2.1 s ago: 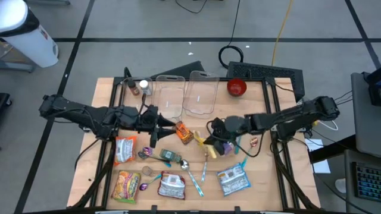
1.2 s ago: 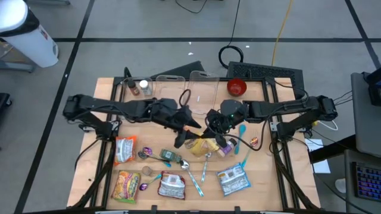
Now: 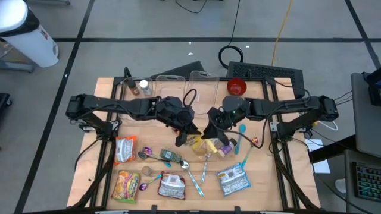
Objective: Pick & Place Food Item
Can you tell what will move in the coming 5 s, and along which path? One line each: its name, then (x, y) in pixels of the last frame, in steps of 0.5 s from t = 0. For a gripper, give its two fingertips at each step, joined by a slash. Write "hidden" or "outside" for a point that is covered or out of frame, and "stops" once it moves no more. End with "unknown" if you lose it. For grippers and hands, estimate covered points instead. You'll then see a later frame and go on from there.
yellow snack bag: (201, 144) (201, 126) (199, 121) (198, 117) (199, 118) (199, 118) (199, 118) (198, 116) (199, 116) (199, 117) (201, 114)
robot's left gripper: (201, 133)/(201, 133) (200, 117)/(200, 117) (201, 110)/(201, 110) (199, 109)/(199, 109) (198, 110)/(198, 110) (198, 111)/(198, 111) (198, 111)/(198, 111) (197, 111)/(197, 111) (198, 108)/(198, 108) (198, 107)/(198, 107) (200, 98)/(200, 101)
robot's right gripper: (201, 137)/(201, 135) (203, 119)/(202, 114) (200, 113)/(200, 108) (201, 115)/(201, 111) (201, 114)/(201, 112) stops

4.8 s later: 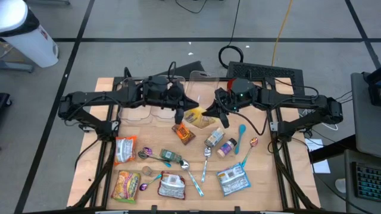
yellow snack bag: (199, 117) (204, 109) (204, 96) (200, 80) (202, 78) (202, 79) stops
robot's left gripper: (199, 104)/(199, 105) (198, 90)/(198, 96) (189, 85)/(187, 92) (185, 93)/(182, 100) (183, 86)/(181, 93) (182, 80)/(181, 86) stops
robot's right gripper: (202, 114)/(202, 114) (206, 108)/(206, 108) (206, 88)/(206, 88) (200, 74)/(200, 74) (201, 73)/(201, 73) (201, 75)/(201, 75) (200, 76)/(200, 76) (202, 79)/(202, 79) (201, 77)/(201, 77) (202, 77)/(202, 77) (201, 75)/(202, 74)

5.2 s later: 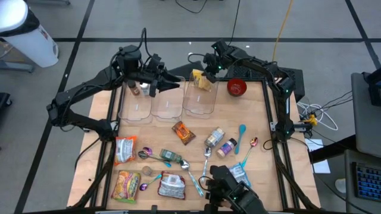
robot's left gripper: (180, 80)/(179, 86) (180, 80)/(179, 86) (180, 78)/(180, 83) (165, 65)/(165, 70) (146, 81)/(149, 85) (151, 110)/(153, 115) (150, 132)/(152, 138) (144, 144)/(146, 149) (142, 146)/(146, 150) (144, 149)/(148, 153) (147, 151)/(148, 152)
robot's right gripper: (201, 75)/(202, 74) (202, 75)/(203, 71) (201, 68)/(202, 63) (204, 52)/(205, 47) (195, 75)/(195, 71) (184, 100)/(184, 96) (179, 118)/(180, 112) stops

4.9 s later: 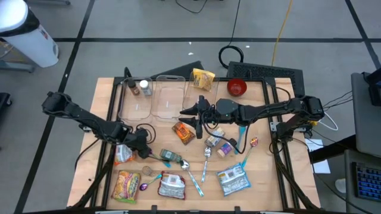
iridescent metal spoon: (156, 156) (165, 157) (153, 146) (165, 130) (180, 126) (186, 127) (186, 126) (186, 123) (185, 113) (184, 103) (183, 97)
robot's left gripper: (145, 150)/(147, 152) (152, 151)/(152, 151) (143, 137)/(143, 137) (154, 118)/(154, 118) (174, 116)/(174, 117) (178, 116)/(178, 116) (179, 115)/(179, 116) (180, 106)/(181, 111) (163, 88)/(165, 96) (167, 91)/(169, 98) (181, 98)/(183, 105)
robot's right gripper: (179, 119)/(180, 113) (179, 117)/(180, 112) (180, 118)/(181, 113) (180, 121)/(180, 116) (180, 121)/(181, 116) (180, 120)/(181, 116) (181, 118)/(181, 118) (181, 116)/(181, 116) (180, 104)/(180, 104) (182, 88)/(182, 88) (184, 85)/(184, 85)

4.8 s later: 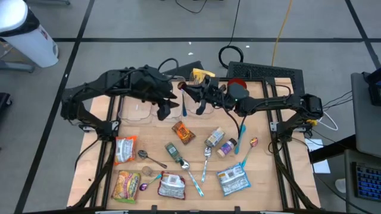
iridescent metal spoon: (183, 97) (183, 97) (183, 96) (183, 96) (182, 97) (170, 89) (160, 76) (170, 86) (171, 93) (169, 98) (170, 100)
robot's left gripper: (177, 98)/(179, 105) (184, 95)/(186, 102) (186, 98)/(187, 99) (186, 99)/(187, 99) (185, 102)/(185, 102) (175, 91)/(175, 91) (163, 81)/(163, 81) (172, 88)/(172, 88) (171, 96)/(171, 96) (168, 101)/(168, 102) (168, 100)/(168, 100)
robot's right gripper: (183, 86)/(183, 86) (184, 85)/(184, 85) (184, 85)/(184, 85) (184, 85)/(184, 85) (183, 88)/(184, 83) (186, 81)/(187, 75) (207, 69)/(210, 65) (220, 78)/(222, 75) (226, 87)/(227, 84) stops

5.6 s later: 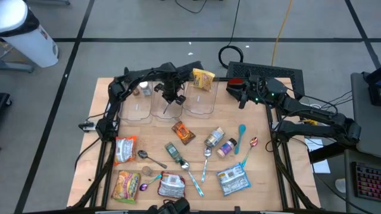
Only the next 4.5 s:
robot's left gripper: (168, 105)/(168, 105) (169, 107)/(169, 107) (169, 106)/(170, 107) (168, 105)/(170, 106) (170, 83)/(171, 84) (154, 65)/(155, 66) (136, 78)/(136, 79) (150, 93)/(150, 94) (161, 97)/(161, 98) (163, 102)/(161, 104)
robot's right gripper: (226, 88)/(228, 85) (226, 89)/(228, 86) (226, 89)/(228, 86) (226, 89)/(228, 86) (226, 89)/(228, 86) (226, 88)/(228, 85) (225, 89)/(226, 87) (222, 90)/(224, 88) (214, 82)/(214, 82) (205, 95)/(204, 94)

